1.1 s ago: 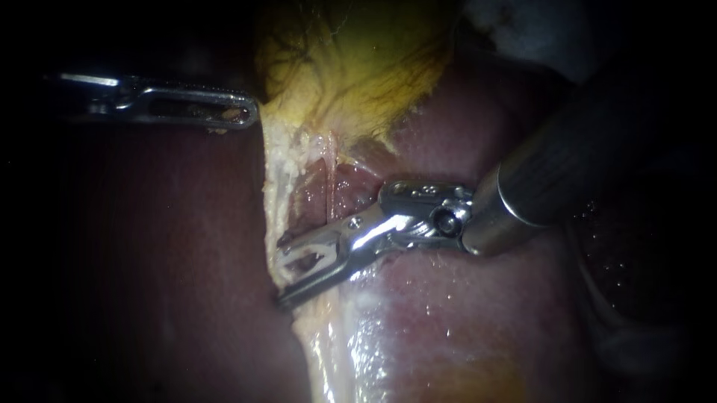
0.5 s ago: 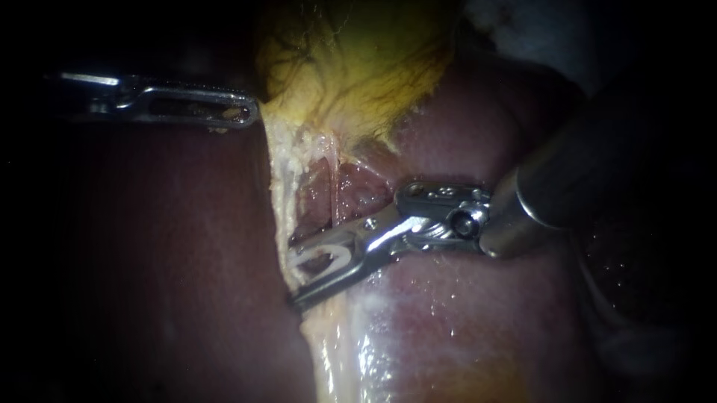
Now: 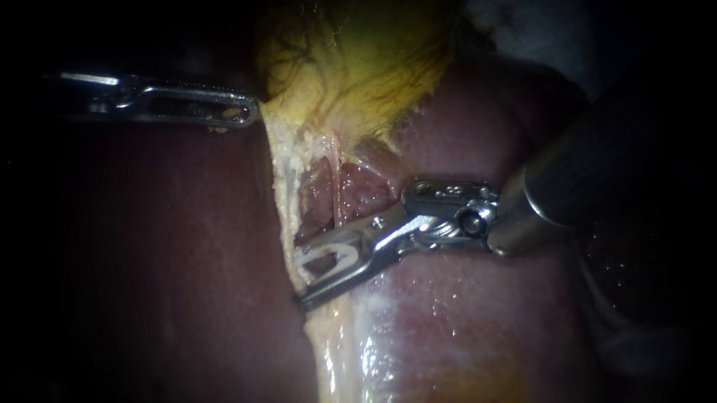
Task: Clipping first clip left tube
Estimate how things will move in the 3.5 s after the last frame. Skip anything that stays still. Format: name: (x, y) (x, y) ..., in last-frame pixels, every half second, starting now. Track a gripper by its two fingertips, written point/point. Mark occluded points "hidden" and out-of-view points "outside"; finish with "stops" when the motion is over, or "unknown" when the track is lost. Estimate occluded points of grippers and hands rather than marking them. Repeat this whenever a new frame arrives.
white surgical clip: (325, 264) (339, 254) (343, 254) (333, 264) (324, 274) (318, 286) (314, 289) (310, 289)
cream-colored duct tube: (291, 249) (307, 247) stops
right gripper: (291, 253)/(301, 308) (300, 242)/(320, 298) (303, 244)/(326, 293) (294, 255)/(317, 304) (285, 266)/(308, 314) (279, 279)/(301, 325) (277, 288)/(290, 318) (273, 291)/(278, 309)

